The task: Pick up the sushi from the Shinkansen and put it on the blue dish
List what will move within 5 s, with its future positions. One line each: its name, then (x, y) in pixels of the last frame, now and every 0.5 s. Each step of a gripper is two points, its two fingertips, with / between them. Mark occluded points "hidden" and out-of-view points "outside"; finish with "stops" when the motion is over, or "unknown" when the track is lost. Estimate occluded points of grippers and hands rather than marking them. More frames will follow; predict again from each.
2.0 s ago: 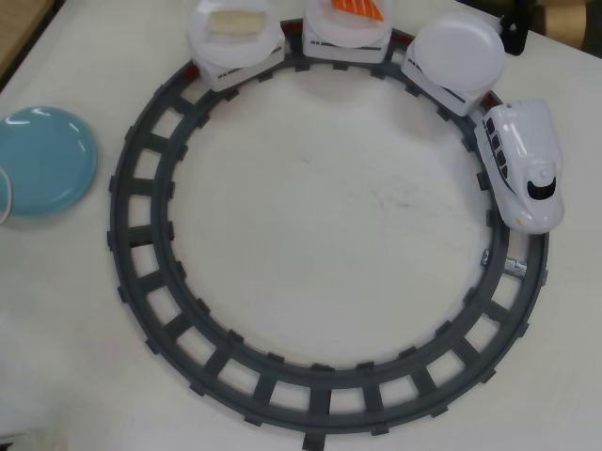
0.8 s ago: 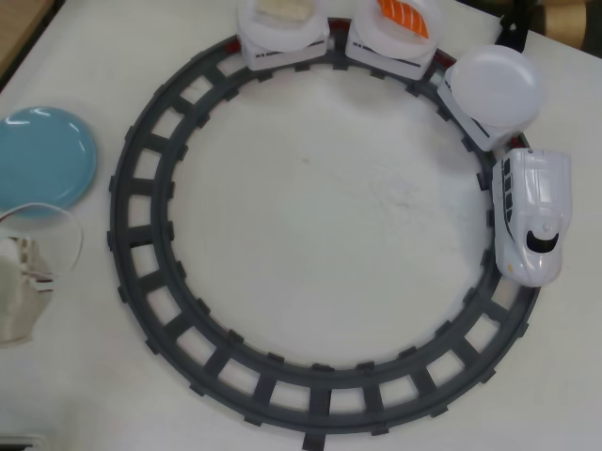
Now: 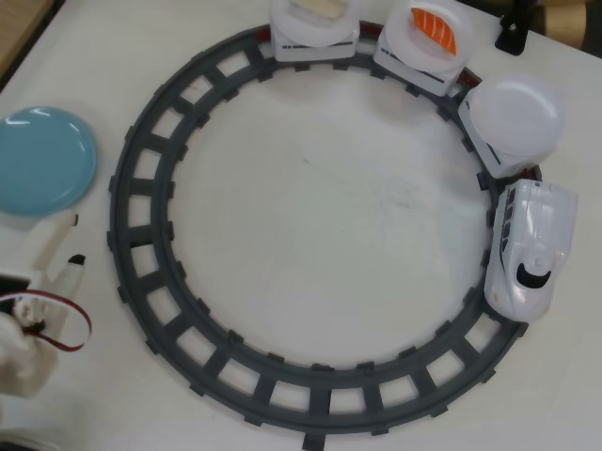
orange salmon sushi: (434, 31) (451, 41) (468, 54) (484, 67) (499, 83) (512, 99) (523, 116) (532, 136) (539, 156) (542, 177) (546, 199)
pale cream sushi: (318, 5) (340, 6) (362, 8) (382, 10) (403, 15) (422, 22) (440, 31) (457, 42) (474, 54) (489, 69) (503, 84)
white toy Shinkansen locomotive: (531, 250) (527, 270) (519, 288) (510, 307) (497, 325) (481, 342) (465, 357) (446, 370) (425, 381) (401, 388) (376, 395)
train car with white plate: (513, 123) (523, 141) (531, 159) (537, 179) (541, 199) (542, 220) (540, 241) (535, 261) (528, 281) (516, 301) (505, 320)
train car with white plate: (425, 43) (444, 54) (461, 66) (476, 78) (491, 93) (503, 110) (515, 127) (525, 146) (532, 164) (536, 184) (540, 204)
train car with white plate: (315, 16) (336, 16) (356, 19) (374, 23) (394, 28) (413, 37) (432, 46) (449, 55) (466, 68) (481, 82) (496, 97)
white robot gripper: (76, 218)/(81, 258) (116, 211)/(111, 257) (114, 203)/(110, 251) (114, 203)/(110, 251) (114, 203)/(110, 251) (136, 214)/(126, 262) (150, 237)/(134, 284) (182, 266)/(165, 313) (202, 290)/(188, 336) (227, 269)/(209, 315) (251, 248)/(230, 295)

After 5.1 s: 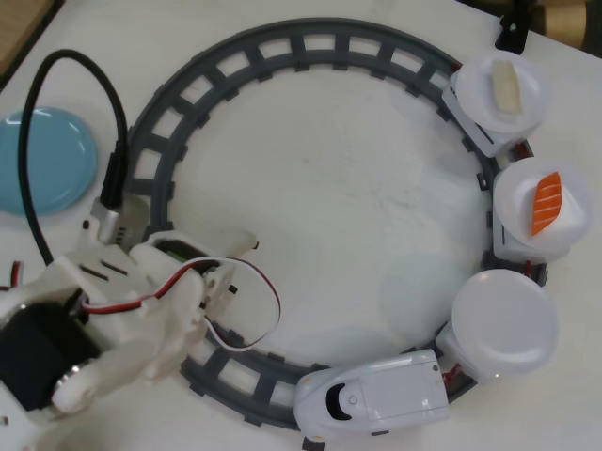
orange salmon sushi: (546, 203) (545, 225) (541, 247) (533, 267) (523, 287) (513, 307) (499, 325) (483, 341) (464, 357) (443, 368) (421, 379)
pale cream sushi: (506, 87) (518, 106) (529, 124) (536, 144) (541, 166) (546, 187) (548, 208) (546, 230) (542, 254) (534, 275) (526, 296)
white toy Shinkansen locomotive: (372, 397) (345, 398) (319, 397) (295, 392) (272, 384) (250, 377) (229, 367) (209, 355) (190, 339) (176, 323) (163, 306)
train car with white plate: (502, 324) (486, 341) (468, 357) (448, 369) (426, 378) (404, 388) (381, 394) (357, 397) (329, 397) (303, 394) (276, 390)
train car with white plate: (541, 208) (541, 230) (537, 251) (530, 271) (520, 291) (511, 311) (498, 328) (483, 345) (463, 360) (442, 371) (421, 381)
train car with white plate: (499, 100) (511, 118) (521, 136) (528, 156) (533, 175) (539, 195) (541, 215) (541, 236) (536, 258) (528, 278) (520, 298)
white robot gripper: (256, 244)/(234, 290) (265, 244)/(241, 291) (309, 279)/(282, 324) (337, 318)/(312, 362) (331, 344)/(310, 388) (325, 370)/(309, 415) (323, 383)/(310, 428) (323, 387)/(312, 432) (330, 380)/(320, 425) (330, 369)/(323, 415) (328, 358)/(324, 404)

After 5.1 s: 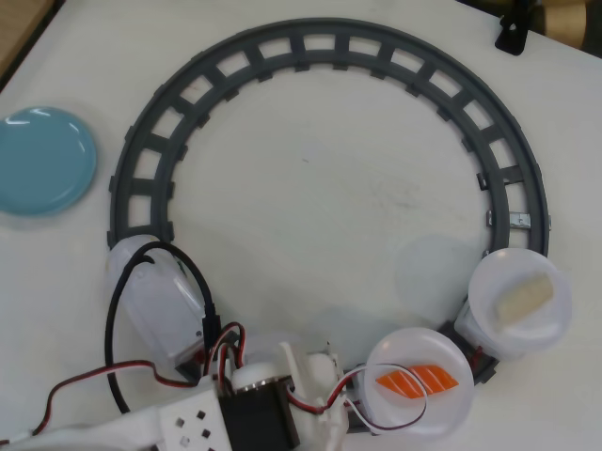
orange salmon sushi: (417, 381) (391, 389) (367, 392) (343, 394) (320, 393) (301, 374) (259, 298) (170, 218) (98, 168) (64, 146) (46, 149)
pale cream sushi: (524, 300) (510, 320) (494, 338) (477, 352) (461, 364) (446, 373) (423, 383) (397, 390) (372, 394) (345, 395) (318, 393)
white toy Shinkansen locomotive: (160, 303) (150, 280) (142, 258) (137, 238) (134, 220) (134, 204) (135, 183) (139, 162) (145, 144) (154, 127) (165, 111)
train car with white plate: (271, 389) (246, 377) (226, 364) (206, 351) (189, 338) (176, 324) (164, 306) (152, 288) (142, 268) (136, 246) (131, 222)
train car with white plate: (417, 383) (391, 391) (367, 396) (344, 397) (322, 397) (303, 395) (278, 389) (253, 379) (231, 367) (210, 352) (191, 336)
train car with white plate: (518, 302) (504, 321) (489, 339) (473, 352) (457, 364) (442, 373) (420, 383) (395, 391) (370, 395) (344, 396) (317, 395)
white robot gripper: (327, 355)/(325, 402) (337, 366)/(333, 413) (339, 370)/(334, 416) (334, 372)/(330, 414) (326, 373)/(323, 410) (309, 360)/(306, 389) (265, 284)/(262, 313) (174, 204)/(173, 233) (101, 154)/(101, 183) (65, 133)/(67, 161) (47, 135)/(49, 162)

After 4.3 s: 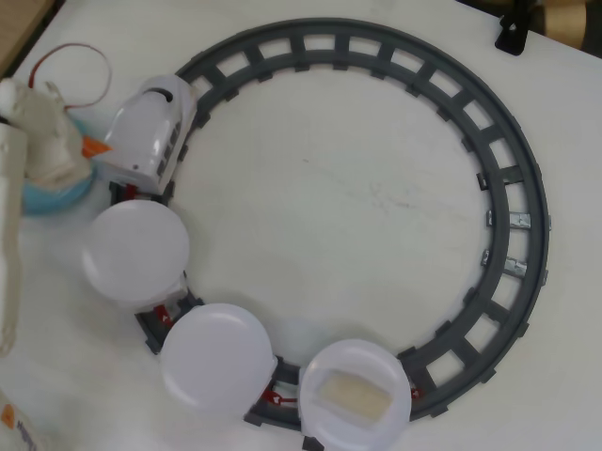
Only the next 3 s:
orange salmon sushi: (71, 146) (53, 148) (35, 150) (35, 158) (32, 160) (29, 163) (27, 164)
pale cream sushi: (357, 396) (329, 394) (301, 392) (275, 385) (249, 375) (226, 362) (209, 350)
white toy Shinkansen locomotive: (150, 133) (160, 118) (171, 102) (185, 86) (201, 74) (218, 63) (231, 54)
train car with white plate: (137, 256) (133, 232) (129, 208) (128, 185) (132, 164) (138, 145) (144, 130)
train car with white plate: (218, 359) (199, 342) (179, 326) (162, 307) (149, 286) (141, 264) (134, 247)
train car with white plate: (355, 397) (328, 395) (301, 394) (276, 387) (251, 377) (229, 365) (212, 355)
white robot gripper: (72, 133)/(73, 161) (54, 135)/(56, 162) (37, 137)/(39, 163) (35, 145)/(38, 171) (21, 141)/(27, 176) outside outside

